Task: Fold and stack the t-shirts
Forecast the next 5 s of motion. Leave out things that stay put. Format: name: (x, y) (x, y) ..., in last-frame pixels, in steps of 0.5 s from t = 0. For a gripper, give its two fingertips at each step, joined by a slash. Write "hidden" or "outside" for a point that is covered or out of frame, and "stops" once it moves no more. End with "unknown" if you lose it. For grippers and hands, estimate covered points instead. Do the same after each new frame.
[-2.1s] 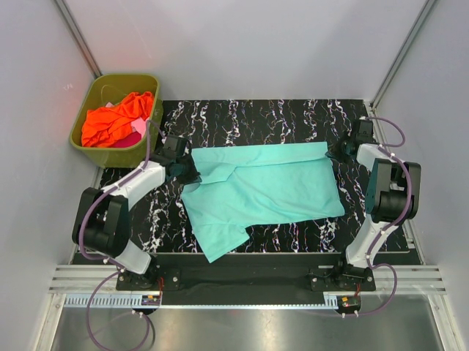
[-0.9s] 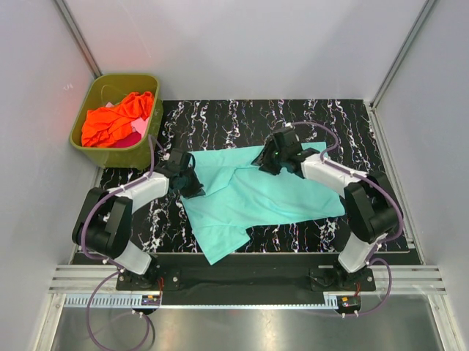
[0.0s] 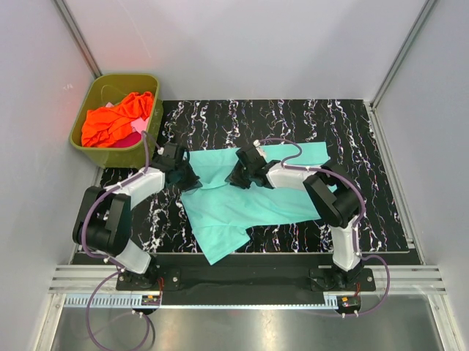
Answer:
robot's right gripper: (227, 180)/(231, 183) (228, 177)/(228, 177) (232, 173)/(232, 173) (235, 171)/(235, 171) (233, 169)/(239, 170) (229, 178)/(235, 180) (227, 177)/(233, 179) (225, 173)/(230, 176) (227, 172)/(228, 172) (232, 173)/(232, 173) (239, 175)/(239, 175)

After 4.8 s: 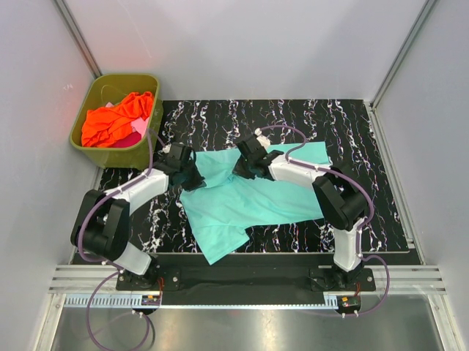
turquoise t-shirt: (256, 192) (256, 192) (256, 192) (256, 192) (256, 192) (256, 192) (254, 192) (255, 185) (255, 177) (256, 173) (256, 173)
robot's left gripper: (205, 184)/(205, 184) (201, 188)/(201, 188) (192, 182)/(200, 178) (190, 176)/(199, 173) (188, 178)/(195, 175) (189, 152)/(196, 149) (184, 163)/(191, 160) (191, 146)/(198, 143) (193, 142)/(201, 140) (196, 187)/(210, 185) (189, 222)/(202, 218)
robot's right gripper: (236, 172)/(236, 172) (241, 177)/(241, 177) (235, 174)/(241, 176) (229, 173)/(239, 175) (236, 180)/(238, 180) (255, 165)/(262, 167) (291, 157)/(296, 159) (305, 149)/(309, 153) (310, 144)/(315, 149) (314, 161)/(322, 168) (311, 175)/(318, 183)

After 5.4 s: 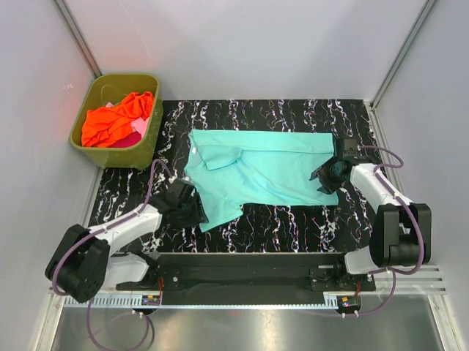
robot's left gripper: (198, 223)/(207, 220) (198, 216)/(198, 216) (192, 219)/(192, 219) (189, 216)/(189, 216) (191, 212)/(191, 212) (191, 213)/(191, 213) (191, 213)/(191, 213) (191, 214)/(191, 214) (183, 212)/(183, 212) (183, 213)/(183, 213) (190, 214)/(190, 214)
robot's right gripper: (311, 180)/(318, 189) (323, 188)/(329, 197) (340, 206)/(340, 206) (335, 198)/(337, 203) (329, 183)/(334, 188) (324, 190)/(331, 194) (324, 195)/(330, 199) (327, 201)/(327, 201) (334, 198)/(334, 198) (334, 197)/(334, 197) (334, 196)/(340, 204)

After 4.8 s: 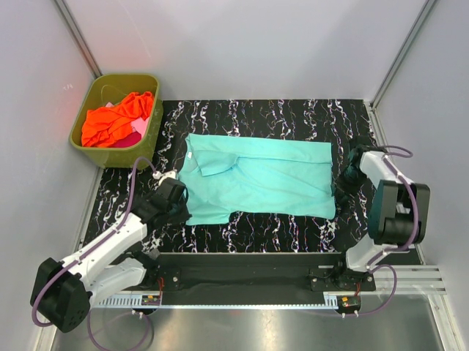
turquoise t-shirt: (254, 178) (254, 178) (254, 178) (254, 178) (254, 178) (254, 179) (254, 179) (256, 180) (260, 174) (261, 169) (261, 166)
robot's left gripper: (188, 215)/(188, 215) (193, 213)/(193, 213) (195, 213)/(195, 213) (195, 211)/(195, 211) (187, 214)/(198, 211) (185, 230)/(196, 227) (192, 231)/(192, 231) (191, 221)/(191, 221) (190, 196)/(190, 196) (192, 172)/(192, 172) (194, 157)/(194, 157)
robot's right gripper: (334, 196)/(341, 201) (328, 214)/(332, 223) (329, 212)/(332, 221) (328, 217)/(330, 225) (329, 215)/(331, 222) (328, 213)/(330, 218) (329, 216)/(329, 216) (337, 215)/(337, 215) (340, 197)/(340, 197) (335, 182)/(335, 182) (334, 173)/(334, 173)

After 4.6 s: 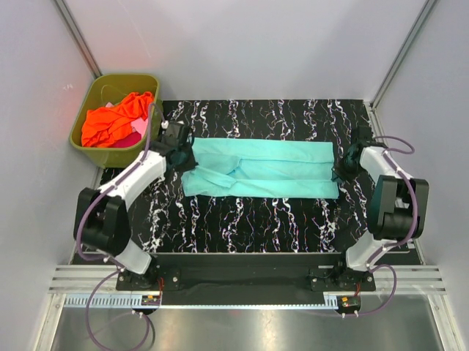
robot's left gripper: (193, 168)/(193, 168) (194, 155)/(194, 155) (197, 147)/(197, 147) (197, 150)/(197, 150) (200, 143)/(200, 143) (191, 137)/(201, 135) (203, 172)/(211, 170) (191, 178)/(199, 177) (187, 169)/(197, 167) (198, 183)/(203, 181) (200, 180)/(201, 180)
robot's right gripper: (334, 180)/(334, 180) (334, 172)/(334, 172) (333, 167)/(333, 167) (332, 164)/(332, 164) (332, 161)/(332, 161) (332, 158)/(335, 160) (314, 175)/(317, 177) (320, 176)/(322, 178) (322, 173)/(327, 176) (238, 151)/(249, 146) (231, 163)/(232, 163)

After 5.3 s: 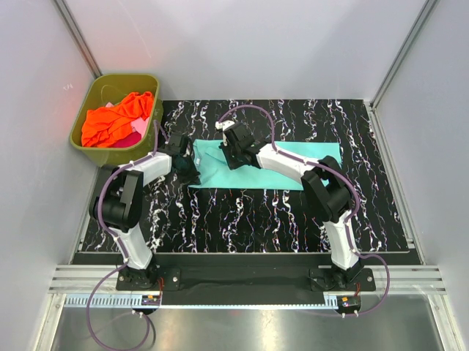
turquoise t-shirt: (267, 165) (267, 165) (267, 165) (267, 165) (267, 165) (267, 165) (268, 160) (270, 154) stops
robot's left gripper: (198, 182)/(199, 182) (198, 182)/(198, 182) (197, 183)/(198, 182) (197, 183)/(198, 182) (201, 165)/(204, 164) (204, 178)/(206, 177) (203, 168)/(206, 166) (210, 131)/(215, 129) (285, 157)/(287, 157) (299, 192)/(300, 192) (288, 194)/(289, 194)
robot's right gripper: (229, 165)/(229, 165) (231, 168)/(231, 168) (236, 158)/(236, 158) (253, 152)/(254, 152) (245, 145)/(247, 145) (241, 159)/(242, 159) (253, 159)/(255, 159) (289, 137)/(296, 139) (310, 141)/(315, 143) (316, 146)/(319, 148) (318, 150)/(321, 152)

